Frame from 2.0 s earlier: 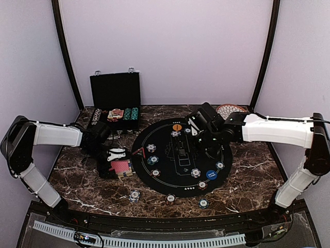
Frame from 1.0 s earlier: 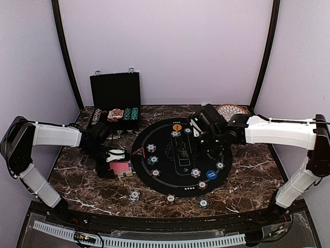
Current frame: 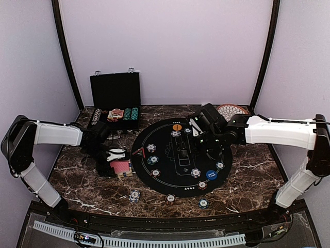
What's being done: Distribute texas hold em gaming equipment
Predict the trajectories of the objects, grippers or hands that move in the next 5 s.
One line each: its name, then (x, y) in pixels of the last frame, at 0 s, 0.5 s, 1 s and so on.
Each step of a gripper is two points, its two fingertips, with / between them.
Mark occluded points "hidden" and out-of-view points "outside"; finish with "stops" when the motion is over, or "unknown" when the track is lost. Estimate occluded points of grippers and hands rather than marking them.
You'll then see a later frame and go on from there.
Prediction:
red-backed card deck: (120, 166) (120, 166) (119, 165) (122, 152) (126, 149) (127, 150) (129, 150) (130, 150) (132, 150) stops
red-backed playing card: (120, 166) (120, 166) (119, 164) (122, 151) (126, 148) (127, 149) (129, 149) (130, 150) (132, 149) stops
robot's left gripper: (113, 162)/(114, 176) (113, 163)/(114, 175) (112, 161)/(113, 174) (116, 151)/(117, 164) (122, 148)/(122, 161) (123, 148)/(124, 161) (124, 148)/(124, 162) (125, 145)/(126, 163) (131, 143)/(132, 162) (133, 145)/(133, 162) (132, 147)/(133, 160)
robot's right gripper: (175, 150)/(193, 149) (175, 150)/(192, 149) (173, 150)/(190, 150) (160, 153)/(175, 155) (138, 146)/(150, 152) (134, 148)/(143, 155) (130, 148)/(136, 155) (133, 147)/(134, 149) (133, 148)/(134, 150) (133, 147)/(134, 150) (133, 147)/(136, 152)

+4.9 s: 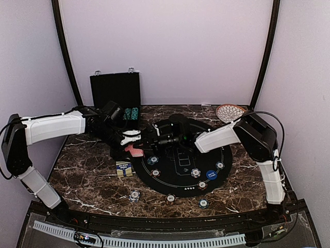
red-backed playing card: (134, 150) (134, 149) (134, 148) (134, 150) (134, 150) (133, 150) (134, 150) (135, 149) (135, 149) (136, 148) (138, 144)
robot's left gripper: (132, 147)/(133, 160) (132, 146)/(133, 159) (132, 141)/(134, 160) (133, 146)/(134, 164) (133, 149)/(134, 162) (133, 148)/(133, 161) (132, 148)/(132, 161) (131, 148)/(132, 161) (130, 147)/(131, 161) (130, 147)/(131, 161) (125, 147)/(127, 159)
robot's right gripper: (134, 147)/(135, 151) (132, 145)/(135, 152) (132, 148)/(133, 150) (132, 151)/(133, 153) (131, 150)/(132, 153) (131, 149)/(135, 155) (132, 149)/(137, 156) (137, 148)/(141, 154) (139, 147)/(141, 150) (143, 149)/(143, 149) (162, 137)/(162, 137)

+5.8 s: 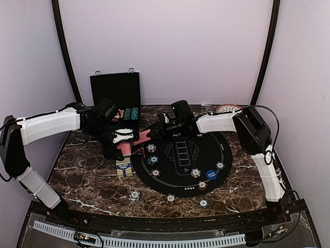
red-backed card deck: (124, 149) (124, 149) (123, 149) (124, 149) (126, 145) (127, 144) (127, 144) (127, 145) (127, 145) (124, 147) (114, 148)
red-backed playing card: (142, 137) (141, 140) (140, 143) (140, 146) stops
red-backed playing card: (124, 148) (124, 148) (123, 149) (124, 148) (126, 145) (127, 144) (127, 144) (128, 144) (129, 148) (125, 153) (121, 155)
red-backed playing card: hidden hidden hidden hidden hidden hidden hidden hidden (126, 144) (124, 147) (114, 147)
robot's left gripper: (121, 146)/(123, 160) (121, 147)/(122, 160) (120, 147)/(122, 160) (121, 146)/(123, 159) (124, 144)/(125, 156) (124, 142)/(126, 155) (125, 143)/(127, 155) (125, 144)/(126, 156) (124, 143)/(126, 156) (123, 144)/(125, 157) (108, 144)/(111, 156)
robot's right gripper: (148, 136)/(148, 136) (144, 142)/(145, 143) (146, 141)/(151, 145) (147, 135)/(157, 143) (134, 139)/(141, 149) (129, 140)/(135, 151) (124, 144)/(130, 154) (130, 143)/(136, 151) (136, 144)/(139, 148) (139, 146)/(142, 151) (128, 141)/(136, 148)

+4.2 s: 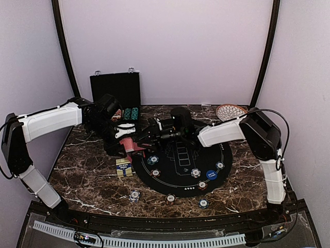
red-backed card deck: (126, 145) (123, 149) (105, 146) (102, 147) stops
red-backed playing card: (128, 151) (122, 155) (120, 154) (120, 154) (119, 154) (118, 154) (118, 154) (117, 152) (117, 153) (128, 140) (150, 124)
red-backed playing card: (126, 144) (123, 149) (105, 146) (102, 146) stops
robot's left gripper: (124, 143)/(126, 156) (119, 148)/(121, 160) (101, 146)/(104, 157) (98, 146)/(101, 158) stops
robot's right gripper: (137, 141)/(139, 145) (139, 148)/(147, 155) (126, 151)/(134, 157) (123, 152)/(131, 158) (124, 152)/(130, 157) (125, 153)/(128, 156) (125, 152)/(126, 154) (124, 152)/(124, 152) (124, 152)/(124, 152) (138, 145)/(138, 145) (158, 122)/(158, 122)

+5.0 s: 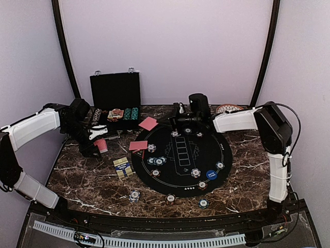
red-backed card deck: (101, 145) (102, 147) (107, 150) (110, 152) (114, 149) (118, 146) (120, 146) (121, 145) (122, 145) stops
red-backed playing card: (148, 123) (183, 124) (186, 125) (187, 126) hidden hidden hidden (187, 126) stops
red-backed playing card: (101, 145) (102, 146) (107, 149) (110, 151) (114, 149) (118, 146) (120, 145) (121, 144) (123, 145) (126, 145) (127, 155)
robot's left gripper: (98, 145)/(100, 157) (99, 147)/(102, 158) (104, 149)/(106, 161) (107, 151)/(109, 163) (110, 149)/(112, 162) (116, 145)/(118, 158) (118, 145)/(119, 157) stops
robot's right gripper: (158, 122)/(158, 122) (195, 122)/(195, 122) (193, 122)/(193, 123) (194, 119)/(200, 125) (171, 128)/(181, 138) (138, 142)/(146, 152) (128, 142)/(135, 152) (121, 143)/(128, 153) (122, 145)/(128, 154) (129, 144)/(135, 152) (132, 143)/(135, 149)

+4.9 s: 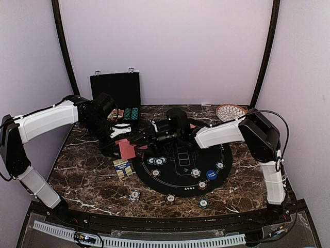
red-backed card deck: (122, 146) (119, 155) (114, 159) (117, 153) (120, 151) (125, 150) (127, 149) (129, 151) stops
red-backed playing card: (127, 150) (126, 179) (124, 188) (122, 191) stops
robot's left gripper: (120, 145)/(121, 158) (118, 151)/(120, 163) (111, 159)/(113, 171) (114, 152)/(116, 164) (119, 151)/(120, 164) (123, 149)/(124, 161) (125, 149)/(126, 161) (127, 148)/(128, 161) (127, 146)/(127, 163) (128, 148)/(128, 165) (128, 148)/(128, 162)
robot's right gripper: (131, 143)/(135, 149) (138, 152)/(140, 156) (135, 161)/(143, 165) (132, 161)/(141, 168) (128, 152)/(134, 161) (126, 150)/(132, 160) (125, 148)/(126, 152) (128, 149)/(129, 152) (131, 153)/(132, 155) stops

